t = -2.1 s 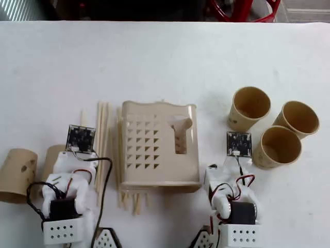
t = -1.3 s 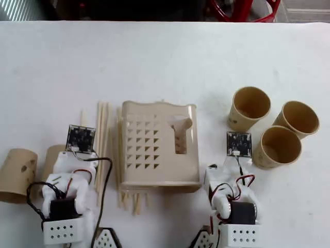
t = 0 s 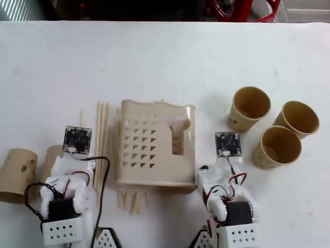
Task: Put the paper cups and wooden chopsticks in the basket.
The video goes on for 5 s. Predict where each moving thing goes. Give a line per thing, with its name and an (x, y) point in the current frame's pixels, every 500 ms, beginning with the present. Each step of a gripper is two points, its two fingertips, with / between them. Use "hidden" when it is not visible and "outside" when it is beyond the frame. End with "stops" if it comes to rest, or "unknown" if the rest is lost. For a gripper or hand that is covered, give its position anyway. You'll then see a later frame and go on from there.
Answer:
beige plastic basket: (157, 147) (157, 147) (160, 148) (160, 148) (160, 148) (159, 147) (164, 143) (158, 136) (164, 143) (167, 143) (161, 147)
right gripper: (209, 165)/(214, 165) (201, 149)/(211, 145) (197, 129)/(227, 119) (183, 123)/(207, 112) (184, 128)/(201, 119) (191, 118)/(197, 115) (196, 103)/(203, 100) (191, 97)/(203, 97) (198, 108)/(219, 105) (202, 110)/(227, 108) (193, 114)/(210, 115)

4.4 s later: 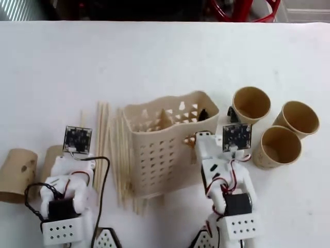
beige plastic basket: (169, 143) (162, 147) (155, 147) (152, 147) (154, 149) (156, 151) (156, 151) (155, 152) (155, 152) (150, 130) (149, 118)
left gripper: (76, 163)/(81, 163) (76, 163)/(81, 163) (76, 163)/(81, 163) (69, 155)/(75, 156) (56, 143)/(63, 143) (43, 131)/(52, 130) (73, 127)/(84, 132) (102, 124)/(115, 134) (131, 121)/(147, 136) (132, 112)/(141, 119) (134, 105)/(139, 109)
right gripper: (204, 109)/(230, 107) (195, 113)/(213, 114) (186, 109)/(196, 109) (184, 107)/(193, 107) (187, 110)/(198, 112) (189, 114)/(203, 116) (188, 114)/(202, 116) (186, 114)/(200, 116) (185, 114)/(199, 116) (184, 128)/(204, 121) (190, 139)/(212, 129)

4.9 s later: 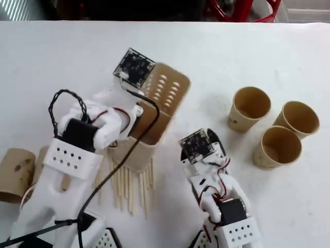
beige plastic basket: (148, 118) (154, 117) (168, 110) (173, 114) (178, 118) (183, 122) stops
brown paper cup: (277, 148) (277, 148) (277, 148) (277, 148) (277, 148) (277, 148) (277, 148) (277, 148) (272, 154) (265, 163) (256, 169)
brown paper cup: (295, 122) (295, 122) (295, 122) (295, 122) (295, 122) (295, 122) (295, 122) (295, 122) (294, 124) (292, 126) (290, 127)
left gripper: (134, 105)/(138, 109) (136, 104)/(141, 106) (145, 104)/(151, 105) (142, 93)/(154, 95) (139, 82)/(158, 84) (136, 71)/(161, 73) (110, 99)/(132, 100) (84, 127)/(102, 127) (80, 127)/(96, 127) (81, 120)/(96, 119) (84, 116)/(98, 115)
right gripper: (186, 139)/(209, 129) (205, 138)/(227, 129) (205, 138)/(227, 129) (212, 140)/(235, 132) (218, 142)/(243, 134) (224, 144)/(251, 137) (250, 150)/(275, 150) (276, 156)/(299, 164) (279, 161)/(296, 168) (275, 166)/(285, 170) (269, 170)/(274, 172)

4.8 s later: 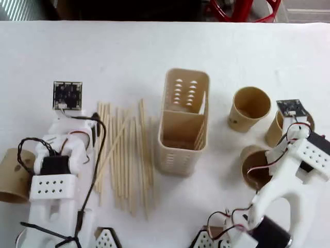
brown paper cup: (261, 168) (250, 172) (251, 160) (239, 119) (219, 90) (209, 90) (202, 96) (195, 102) (192, 100) (190, 96) (188, 94)
left gripper: (81, 116)/(96, 114) (87, 116)/(101, 116) (89, 116)/(104, 117) (89, 116)/(104, 117) (92, 116)/(106, 117) (97, 116)/(111, 119) (101, 118)/(116, 121) (106, 119)/(121, 123) stops
right gripper: (273, 168)/(278, 171) (263, 172)/(269, 174) (265, 162)/(271, 163) (254, 122)/(260, 121) (236, 93)/(241, 92) (225, 92)/(231, 90) (218, 98)/(223, 96) (210, 104)/(216, 101) (211, 97)/(227, 93) (213, 86)/(244, 81) (246, 88)/(283, 82)

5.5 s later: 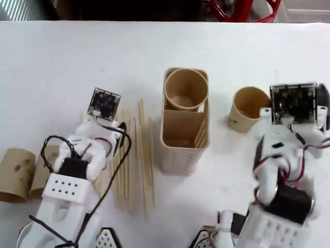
brown paper cup: (290, 127) (290, 127) (293, 126) (298, 116) (257, 89) (203, 83) (195, 87) (191, 88) (188, 87) stops
brown paper cup: (249, 109) (249, 109) (249, 109) (249, 109) (249, 109) (249, 109) (249, 109) (249, 109) (249, 109) (250, 109) (256, 109)
right gripper: (278, 90)/(322, 84) (301, 126)/(321, 135) (304, 127)/(310, 130) (314, 119)/(319, 122) (279, 87)/(285, 87) (222, 73)/(231, 73) (212, 77)/(222, 78) (211, 71)/(247, 72) (231, 85)/(276, 85) (260, 110)/(290, 111) (267, 110)/(289, 110)

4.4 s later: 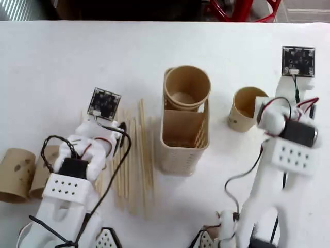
brown paper cup: (249, 109) (255, 109) (260, 110) (266, 111) (233, 106) (200, 98) (191, 93) (197, 89) (199, 90) (199, 86) (200, 87)
right gripper: (258, 111)/(290, 111) (266, 110)/(289, 110) (273, 109)/(288, 110) (281, 109)/(287, 109) (256, 96)/(263, 98) (223, 85)/(230, 87) (212, 80)/(218, 81) (219, 78)/(225, 79) (219, 75)/(226, 75) (217, 76)/(235, 71) (219, 66)/(237, 63)

